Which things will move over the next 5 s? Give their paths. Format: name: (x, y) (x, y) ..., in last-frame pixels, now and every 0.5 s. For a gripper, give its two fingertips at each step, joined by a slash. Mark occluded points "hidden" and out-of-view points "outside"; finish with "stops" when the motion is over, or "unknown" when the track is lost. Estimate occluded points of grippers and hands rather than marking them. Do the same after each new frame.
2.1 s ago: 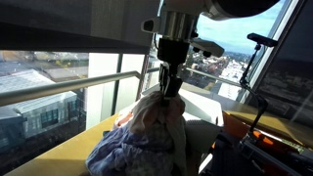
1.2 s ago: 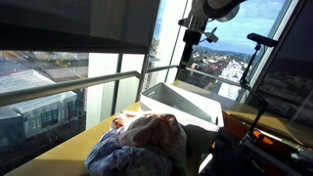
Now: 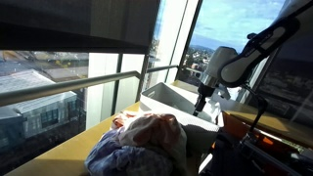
pale grey towel: hidden hidden hidden hidden (184, 108) (183, 91) (186, 65) (177, 95) (163, 118) (153, 127) (155, 130)
pale pink cloth: (148, 130) (148, 130) (148, 130) (148, 130) (148, 130) (148, 130) (148, 130) (148, 130) (148, 130) (145, 134) (140, 138)
gripper: (196, 108)/(195, 116) (194, 116)/(193, 125) (192, 121)/(191, 128) (190, 121)/(190, 123) (191, 112)/(191, 113) (194, 85)/(194, 86) (201, 60)/(201, 61) (203, 81)/(205, 83) (179, 107)/(181, 110) (159, 117)/(159, 120) (156, 134)/(156, 137)

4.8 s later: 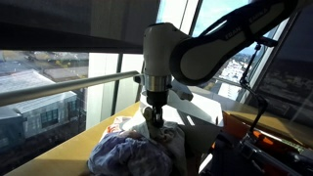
red plush radish with green leaves: hidden hidden hidden hidden hidden hidden hidden hidden hidden (191, 104) (186, 88)
gripper: (157, 130)/(157, 132) (159, 128)/(160, 135) (180, 88)/(182, 98) (202, 80)/(203, 86) (201, 96)/(203, 103) (203, 109)/(205, 117) (199, 118)/(200, 125) (192, 128)/(192, 136) (187, 128)/(187, 131) (185, 110)/(185, 110) (178, 90)/(178, 90)

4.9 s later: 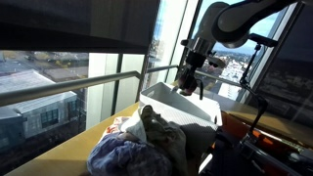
pale grey towel: (152, 127) (152, 127) (152, 127) (152, 127) (155, 126) (164, 128) stops
red plush radish with green leaves: (189, 86) (179, 95) (156, 107) (134, 117) (135, 116) (154, 116) (178, 128) (197, 149) (202, 158) stops
purple patterned garment: (129, 157) (129, 157) (129, 157) (129, 157) (130, 157) (134, 156) stops
gripper: (181, 91)/(181, 91) (169, 103)/(169, 103) (146, 121)/(146, 121) (122, 132)/(122, 132) (122, 132)/(122, 132) (142, 132)/(142, 133) (170, 111)/(172, 118) (185, 94)/(193, 106) (182, 96)/(191, 109) (179, 92)/(188, 105) (179, 92)/(188, 106)

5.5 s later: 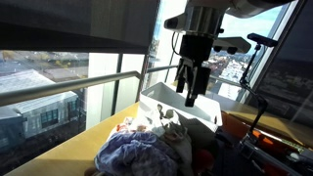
purple patterned garment: (136, 155) (136, 155) (136, 156) (136, 157) (135, 159) (134, 161) (134, 161) hidden (134, 161) stops
gripper: (179, 93)/(188, 106) (178, 94)/(188, 108) (155, 122)/(171, 154) (135, 139)/(147, 172) outside outside outside outside (167, 109)/(170, 114) (159, 133)/(173, 160) (142, 158)/outside

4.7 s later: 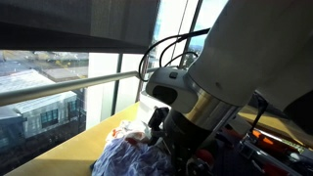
pale grey towel: (161, 132) hidden hidden hidden hidden (159, 142) hidden (142, 142) stops
purple patterned garment: (134, 161) (133, 161) (129, 166) (124, 171) (119, 166) (116, 157) (136, 100) (199, 52) (206, 68) (212, 83) (198, 92)
brown plush animal: hidden hidden hidden hidden hidden (62, 161) (122, 58) (239, 7) (222, 36) (205, 65) (187, 78)
pale pink cloth: (141, 140) (141, 140) hidden hidden hidden hidden hidden (130, 160) stops
gripper: (151, 145)/outside (134, 170)/outside outside outside outside (117, 162)/(117, 162) (153, 56)/(153, 56) outside (224, 29)/(224, 29) (214, 63)/(214, 63) (196, 76)/(196, 76)

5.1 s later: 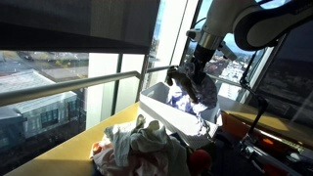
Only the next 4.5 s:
pale grey towel: (142, 142) (142, 142) (142, 142) (142, 142) (142, 142) (141, 143) (138, 151) (134, 158) (133, 155) (134, 151)
purple patterned garment: (194, 95) (182, 100) (172, 107) (172, 109) (172, 109) (172, 109) (172, 109) hidden hidden (172, 109)
brown plush animal: (182, 82) (166, 94) (159, 101) hidden hidden hidden hidden hidden hidden hidden
pale pink cloth: (130, 160) (130, 160) (130, 160) (130, 160) (130, 160) (129, 161) (124, 164) (119, 168) (119, 167) (121, 166)
gripper: (191, 80)/(191, 80) (177, 93)/(177, 94) (175, 93)/(177, 98) (175, 93)/(177, 99) (156, 91)/(162, 106) (137, 107)/(143, 125) (133, 147)/(137, 165) (128, 158)/(131, 171) (129, 158)/(130, 163) (132, 153)/(133, 155)

